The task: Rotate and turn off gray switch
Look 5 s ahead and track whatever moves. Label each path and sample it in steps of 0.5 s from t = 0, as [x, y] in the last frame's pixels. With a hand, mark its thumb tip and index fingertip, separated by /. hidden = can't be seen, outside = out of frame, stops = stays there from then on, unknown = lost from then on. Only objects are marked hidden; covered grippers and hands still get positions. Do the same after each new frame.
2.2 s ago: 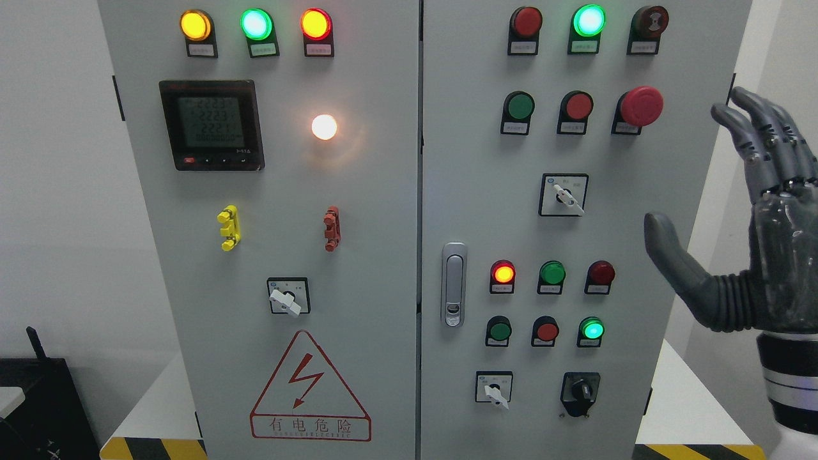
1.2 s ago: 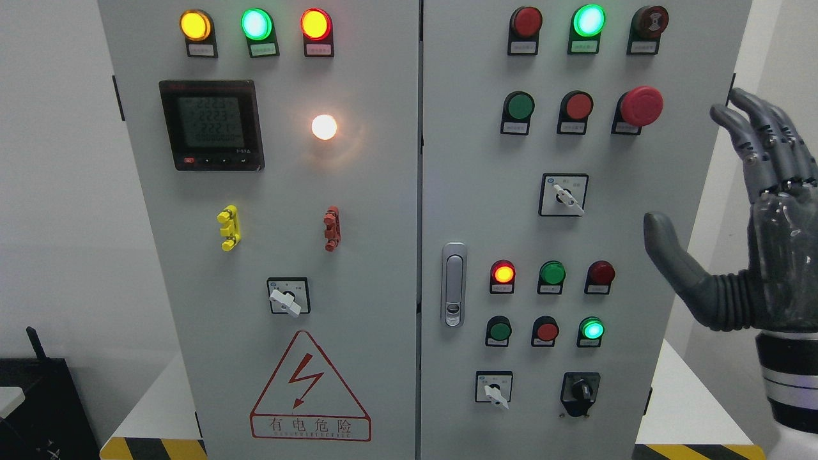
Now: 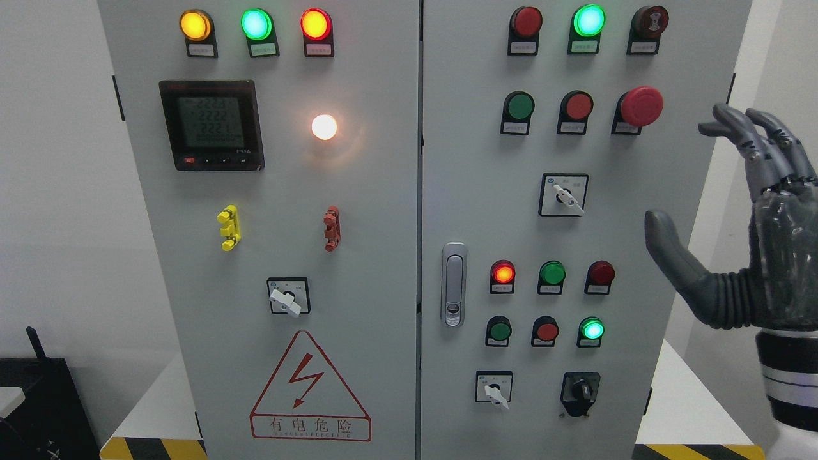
robot hand: [654, 216]/[716, 110] [650, 212]/[706, 119] [636, 212]/[677, 146] [610, 217]/[643, 171] [588, 218]/[620, 182] [578, 214]/[611, 188] [572, 208]/[607, 193] [567, 206]/[603, 197] [564, 208]/[600, 201] [560, 206]/[597, 198] [557, 204]/[593, 198]

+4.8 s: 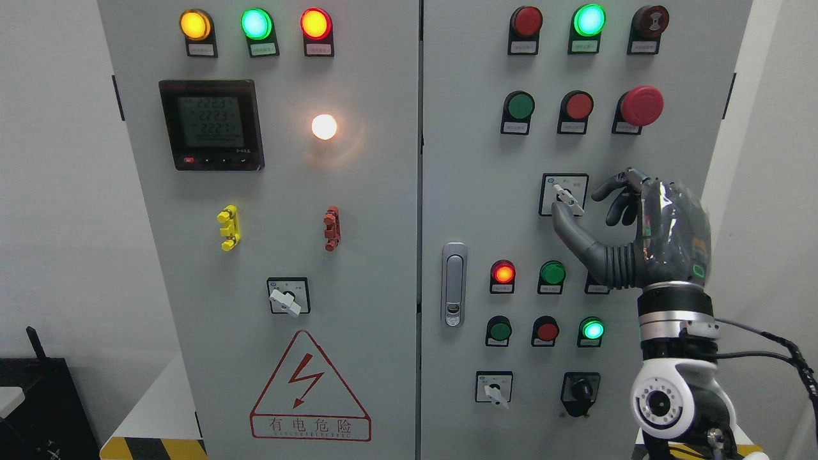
robot hand: [557, 204]/[594, 197] [557, 203]/[592, 199] [557, 203]/[591, 201] [555, 202]/[588, 201] [552, 202]/[584, 202] [552, 202]/[584, 203] [552, 201]/[583, 203] stops

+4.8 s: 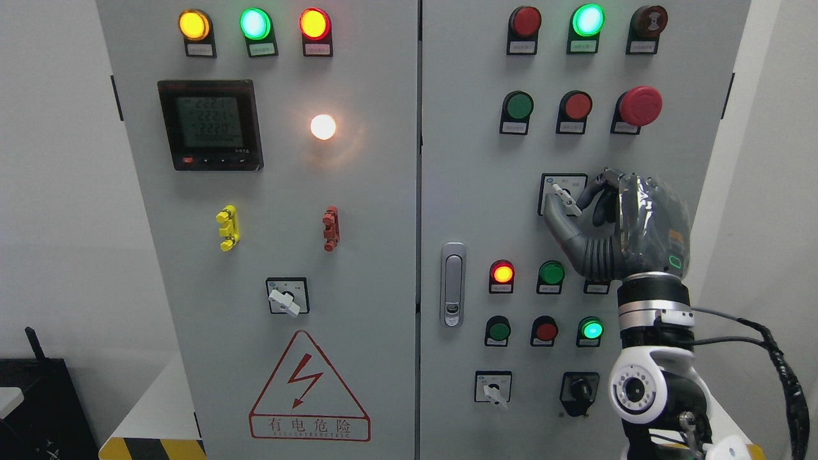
robot hand: [550, 198]/[579, 204] [546, 196]/[574, 204] [543, 195]/[570, 204] [540, 194]/[567, 204] [539, 195]/[565, 213] [541, 193]/[566, 218] [543, 190]/[567, 220] [544, 189]/[569, 220] [552, 188]/[571, 214] [559, 189]/[578, 210] [560, 194]/[583, 204]

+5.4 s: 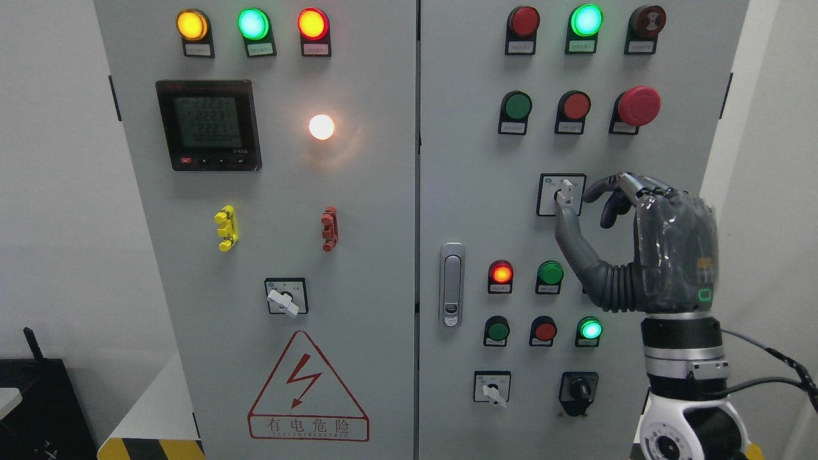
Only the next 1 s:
robot hand: [561, 198]/[587, 198] [563, 270]/[601, 200] [578, 299]/[630, 203]

